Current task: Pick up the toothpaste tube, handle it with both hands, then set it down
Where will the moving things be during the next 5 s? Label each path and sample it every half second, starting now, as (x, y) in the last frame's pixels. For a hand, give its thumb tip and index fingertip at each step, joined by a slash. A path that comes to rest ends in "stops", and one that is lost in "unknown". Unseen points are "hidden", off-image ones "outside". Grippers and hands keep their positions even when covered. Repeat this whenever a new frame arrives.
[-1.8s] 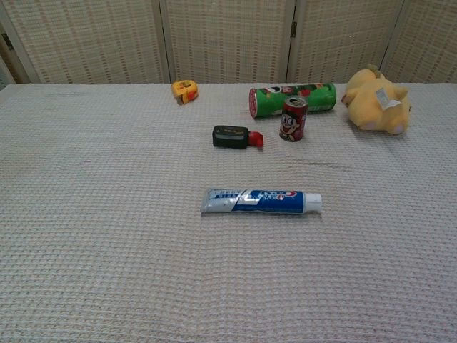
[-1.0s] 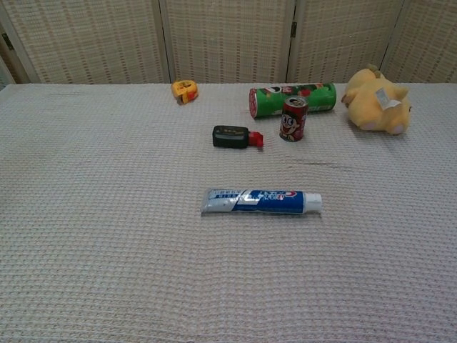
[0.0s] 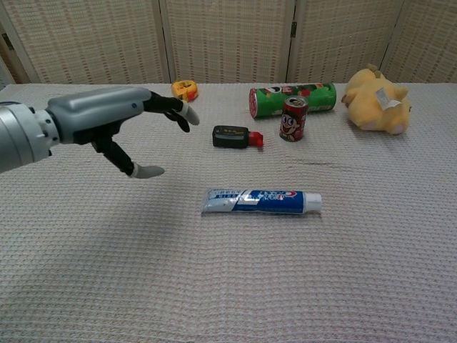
blue and white toothpaste tube: (261, 202) (261, 202) (261, 202) (258, 202) (210, 186) (185, 186) (181, 186) (176, 190) (169, 193) (162, 190) (190, 157)
left robot hand: (163, 171)/(197, 123) (207, 207)/(235, 162) (231, 213)/(246, 182) (239, 212)/(245, 190) (189, 194)/(196, 175) (160, 192)/(180, 166) (177, 196)/(198, 169) (179, 201)/(195, 177) (174, 203)/(185, 183) (171, 197)/(179, 177) (197, 164)/(205, 139)

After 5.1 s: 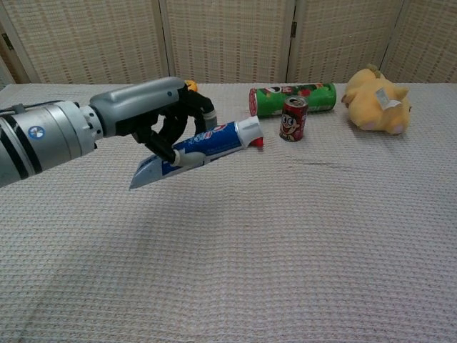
blue and white toothpaste tube: (197, 149) (239, 102) (250, 100) (256, 100) (254, 103) (250, 108) (248, 117) (244, 130) (207, 156) (194, 185) (197, 200)
left robot hand: (204, 156)/(211, 130) (242, 109)/(251, 77) (255, 108)/(261, 74) (261, 108)/(268, 72) (260, 111)/(266, 74) (257, 116)/(264, 78) (253, 126)/(261, 87) (247, 142)/(257, 102) (212, 166)/(223, 136) (197, 187)/(215, 163) (155, 172)/(179, 142)
right robot hand: outside (412, 83)/(456, 21) (364, 76)/(454, 12) (334, 71)/(451, 5) (332, 68)/(448, 2) (333, 61)/(448, 0) (332, 50)/(446, 0) (327, 46)/(432, 4) (404, 66)/(449, 21) outside outside

